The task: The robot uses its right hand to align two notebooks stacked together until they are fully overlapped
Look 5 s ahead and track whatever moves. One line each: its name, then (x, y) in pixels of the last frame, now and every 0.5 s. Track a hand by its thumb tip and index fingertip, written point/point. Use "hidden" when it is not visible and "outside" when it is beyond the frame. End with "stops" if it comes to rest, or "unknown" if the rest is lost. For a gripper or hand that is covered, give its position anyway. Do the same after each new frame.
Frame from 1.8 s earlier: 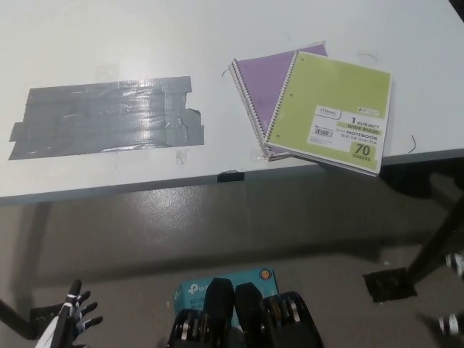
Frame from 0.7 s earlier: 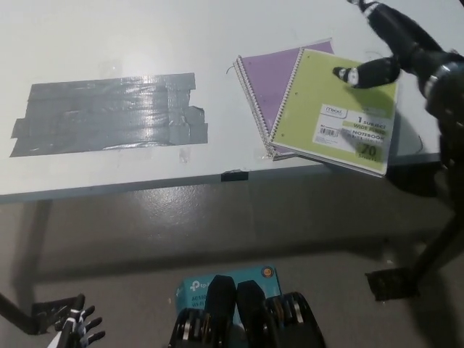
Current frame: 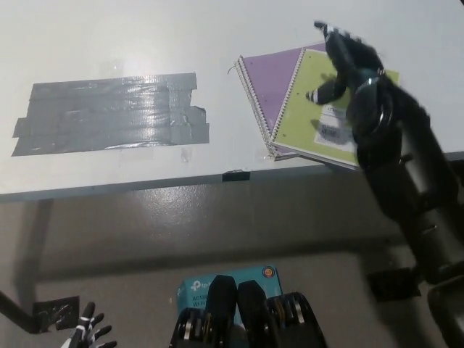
green spiral notebook: (337, 109) (334, 108) (327, 101) (336, 101) (335, 105) (334, 110) (339, 107) (334, 104) (330, 102) (324, 102) (309, 107)
left robot hand: (91, 303)/(104, 315) (106, 308)/(113, 318) (112, 309)/(118, 320) (111, 308)/(118, 319) (110, 306)/(118, 316) (110, 304)/(119, 315) (113, 303)/(121, 314) (115, 302)/(123, 313) (116, 302)/(123, 312) (117, 300)/(124, 309) (120, 299)/(128, 308)
right robot hand: (307, 96)/(315, 24) (333, 132)/(344, 64) (323, 133)/(329, 95) (329, 131)/(333, 102) (336, 141)/(331, 113) (348, 152)/(332, 123) (358, 145)/(339, 120) (351, 141)/(330, 117) (344, 139)/(320, 115) (332, 144)/(308, 120) (322, 153)/(295, 130)

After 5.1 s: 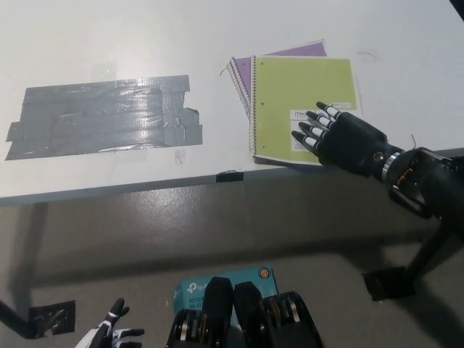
green spiral notebook: (305, 109) (308, 109) (312, 109) (317, 109) (319, 109) (319, 109) (319, 109) (317, 106) (322, 104) (331, 107) (322, 104)
left robot hand: (121, 299)/(129, 308) (124, 301)/(130, 310) (126, 303)/(131, 312) (127, 307)/(130, 315) (124, 312)/(127, 321) (123, 317)/(126, 326) (124, 320)/(127, 330) (125, 323)/(128, 333) (125, 322)/(129, 332) stops
right robot hand: (320, 154)/(292, 133) (324, 155)/(296, 134) (328, 155)/(301, 134) (332, 143)/(301, 115) (318, 120)/(277, 70) (303, 136)/(274, 72) (304, 150)/(312, 82) (307, 146)/(336, 92) (324, 145)/(325, 118) (336, 150)/(335, 124) (330, 147)/(327, 119)

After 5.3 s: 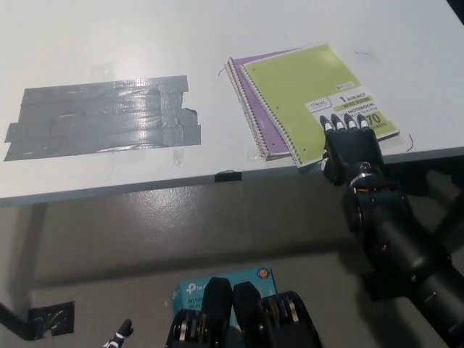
green spiral notebook: (316, 102) (312, 102) (302, 102) (302, 102) (301, 100) (299, 100) (297, 100) (296, 96) (293, 93) stops
left robot hand: (129, 320)/(133, 329) (129, 319)/(133, 329) (130, 319)/(134, 329) (130, 320)/(134, 329) (130, 321)/(135, 331) (130, 323)/(136, 332) (130, 325)/(136, 333) (132, 330)/(138, 338) (135, 331)/(141, 339) (131, 331)/(137, 340) (123, 332)/(130, 341)
right robot hand: (326, 146)/(322, 117) (322, 146)/(317, 117) (314, 147)/(308, 117) (314, 147)/(308, 116) (306, 142)/(308, 112) (301, 142)/(306, 112) (297, 142)/(303, 114) (296, 137)/(304, 105) (293, 133)/(303, 98) (291, 94)/(305, 60) (289, 30)/(308, 0)

